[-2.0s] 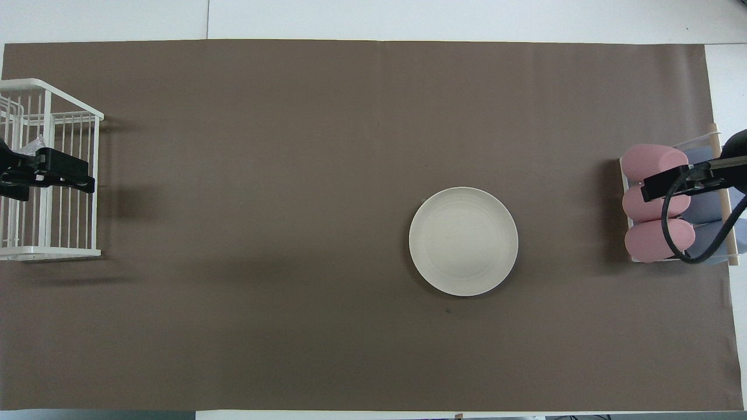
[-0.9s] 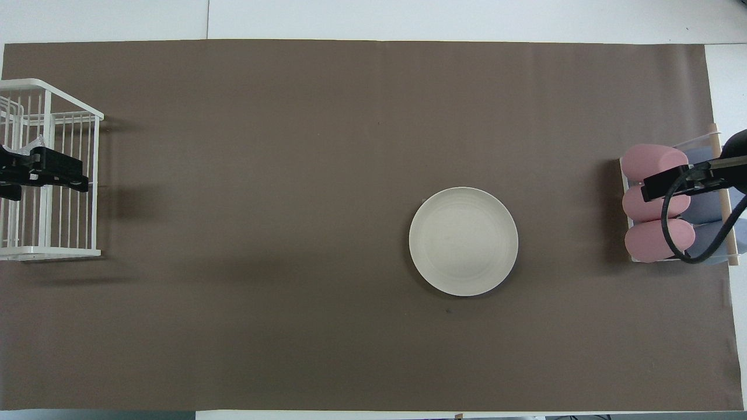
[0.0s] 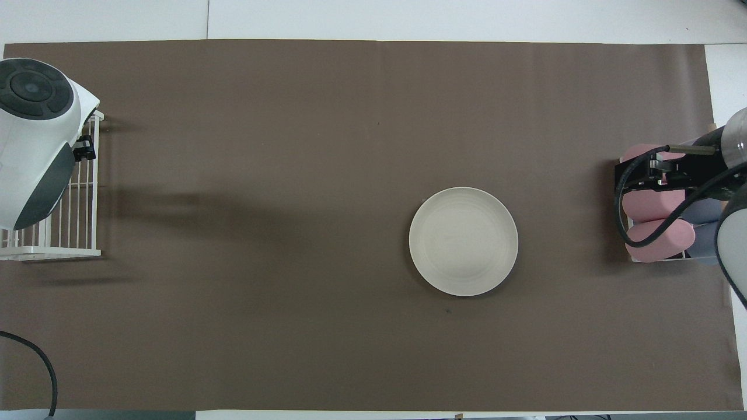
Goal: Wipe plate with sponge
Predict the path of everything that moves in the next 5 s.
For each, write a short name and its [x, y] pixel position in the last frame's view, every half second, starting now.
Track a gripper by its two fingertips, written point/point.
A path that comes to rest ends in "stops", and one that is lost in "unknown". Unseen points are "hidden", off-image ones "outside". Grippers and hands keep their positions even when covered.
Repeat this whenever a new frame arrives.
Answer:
silver mesh sponge: hidden hidden hidden hidden hidden [77, 176] [100, 182] [136, 201] [189, 230] [234, 252] [254, 265]
robot's left gripper: [68, 161]/[3, 168] [68, 153]/[5, 155] [70, 160]/[7, 162] [59, 163]/[19, 165] [36, 164]/[32, 164] [41, 157]/[37, 158] [90, 161]/[88, 164] [132, 200]/[131, 202] [174, 227]/[174, 228] [224, 255]/[224, 255] [249, 267]/[249, 267]
robot's right gripper: [685, 193]/[618, 187] [657, 218]/[591, 198] [627, 232]/[566, 198] [574, 243]/[530, 192] [514, 243]/[490, 181] [455, 267]/[430, 205] [426, 253]/[415, 188] [342, 256]/[342, 191] [284, 276]/[290, 211] [278, 294]/[278, 232] [275, 311]/[269, 252]

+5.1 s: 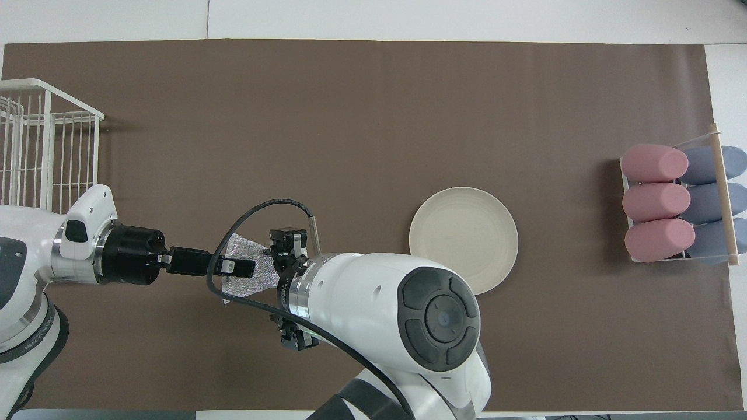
silver mesh sponge: [257, 267] [258, 271] [260, 278] [285, 269] [359, 248] [420, 245] [449, 246] [442, 248] [427, 254] [437, 251] [463, 241]
robot's left gripper: [250, 267]/[250, 267] [250, 270]/[251, 270] [252, 275]/[252, 275] [247, 276]/[252, 275] [234, 274]/[244, 274] [232, 280]/[234, 279] [206, 276]/[195, 275] [204, 255]/[181, 257] [224, 242]/[195, 249] [222, 239]/[192, 246] [221, 236]/[191, 244]
robot's right gripper: [276, 312]/[270, 253] [280, 311]/[274, 255] [275, 282]/[275, 273] [288, 276]/[287, 269] [396, 234]/[394, 229] [438, 247]/[436, 243] [456, 241]/[453, 237] [479, 232]/[476, 228] [436, 249]/[433, 245] [458, 237]/[455, 233] [475, 228]/[472, 224]

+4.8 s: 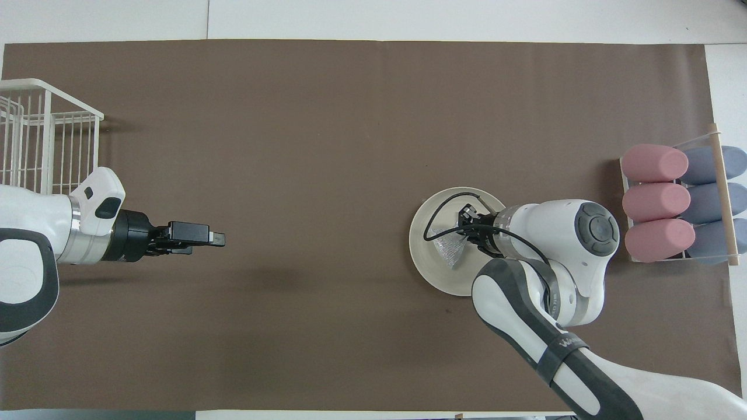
silver mesh sponge: [455, 244] [474, 237] [469, 239] [438, 251] [432, 250] [414, 265] [378, 282] [354, 277] stops
robot's left gripper: [221, 237]/[191, 245] [220, 235]/[190, 243] [219, 234]/[189, 242] [217, 233]/[187, 242] [217, 233]/[187, 242] [220, 213]/[205, 233] [222, 211]/[224, 232] [284, 250]/[282, 259] [330, 270]/[322, 276] [339, 273]/[335, 276] [337, 274]/[337, 275]
robot's right gripper: [475, 228]/[472, 225] [479, 226]/[476, 222] [466, 231]/[463, 227] [446, 240]/[443, 237] [434, 239]/[431, 234] [439, 261]/[436, 254] [388, 278]/[386, 271] [367, 277]/[365, 269] stops

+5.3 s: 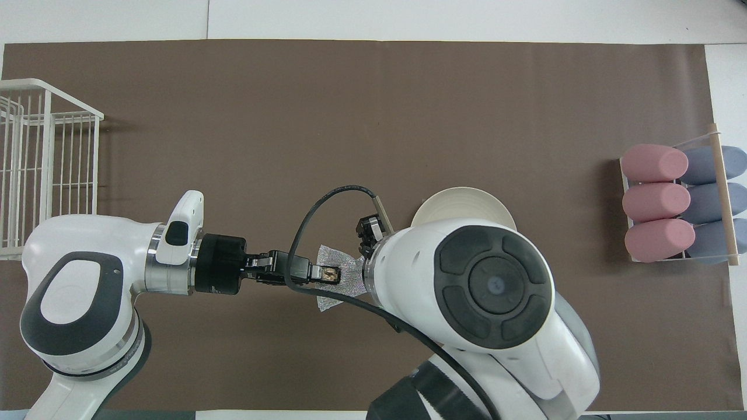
silver mesh sponge: [353, 276] [341, 271] [294, 264] [251, 258] [207, 258] [177, 264] hidden hidden hidden hidden [28, 162]
robot's left gripper: [336, 274]/[335, 274] [324, 268]/[324, 269] [266, 256]/[265, 257] [227, 253]/[225, 254] [210, 254]/[208, 254] [152, 257]/[148, 257] [81, 253]/[77, 253] [18, 211]/[14, 210] outside [15, 165]/[12, 164] [31, 166]/[28, 166]
robot's right gripper: [379, 288]/[366, 249] [481, 266]/[438, 221] [600, 225]/[547, 196] [672, 203]/[616, 199] [732, 177]/[666, 187] [729, 163]/[662, 176] outside/[683, 184] outside/[683, 178] stops

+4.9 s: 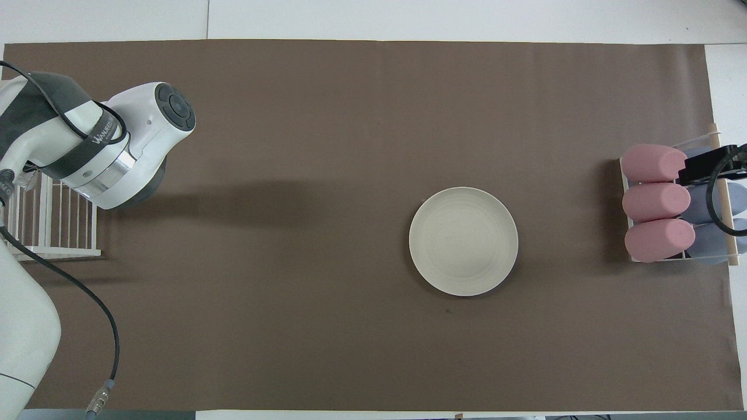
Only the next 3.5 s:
robot's left gripper: [30, 166]/[27, 166] [46, 166]/[27, 163] [67, 165]/[7, 159] [57, 164]/outside [30, 174]/outside [40, 207]/outside [88, 197]/[27, 203] [76, 174]/[13, 176]
robot's right gripper: outside/[685, 177] outside/[683, 177] outside/[682, 177] outside/[681, 178] [734, 174]/[670, 178] stops

